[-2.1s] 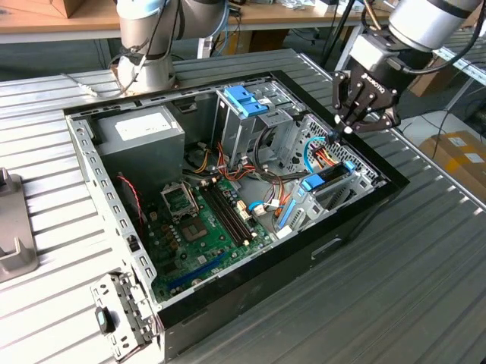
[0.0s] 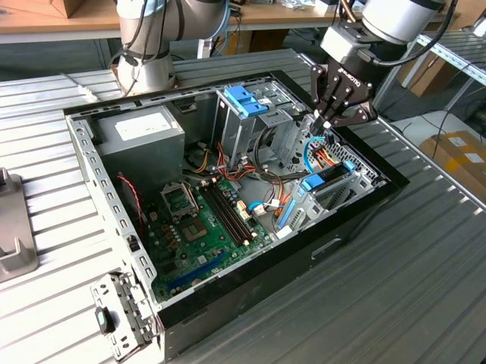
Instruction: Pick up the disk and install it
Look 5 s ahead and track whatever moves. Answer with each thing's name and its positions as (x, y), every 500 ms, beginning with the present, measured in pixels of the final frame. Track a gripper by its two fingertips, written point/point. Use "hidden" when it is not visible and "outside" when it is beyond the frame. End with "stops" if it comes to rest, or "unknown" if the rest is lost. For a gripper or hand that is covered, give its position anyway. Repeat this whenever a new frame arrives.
blue SATA cable: (313, 150) (314, 152) (316, 154) stops
gripper: (317, 130)/(318, 131) (321, 134)/(321, 134) (325, 138)/(325, 138) (329, 143)/(330, 143) (333, 147)/(333, 147) (336, 149)/(336, 150) (336, 150)/(336, 150) (333, 147)/(339, 153) (330, 143)/(343, 157) (333, 145)/(345, 160) (334, 147)/(347, 161)

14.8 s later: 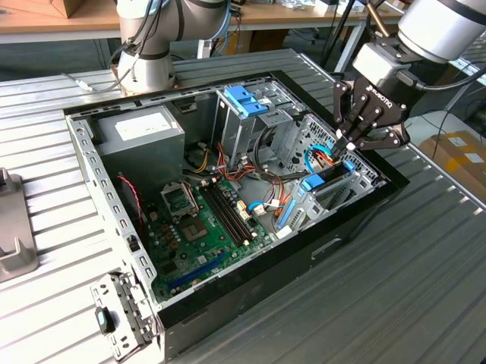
gripper: (339, 150)/(339, 150) (338, 155)/(339, 156) (336, 160)/(337, 160) (336, 160)/(336, 160) (333, 156)/(340, 164) (332, 155)/(340, 165) (335, 159)/(337, 161) stops

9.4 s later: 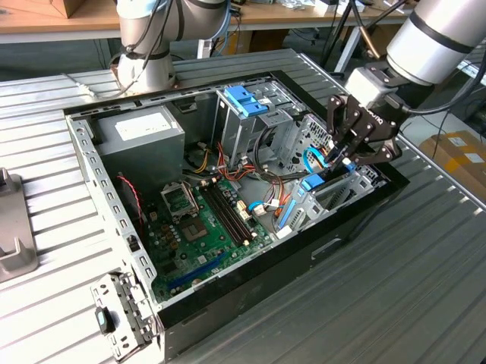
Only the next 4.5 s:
gripper: (332, 159)/(337, 165) (334, 161)/(339, 168) (335, 162)/(341, 168) (337, 160)/(342, 166) (337, 160)/(339, 162) (335, 164)/(336, 164) (335, 166)/(335, 166) (337, 162)/(337, 162) (342, 159)/(342, 159) (348, 153)/(348, 153)

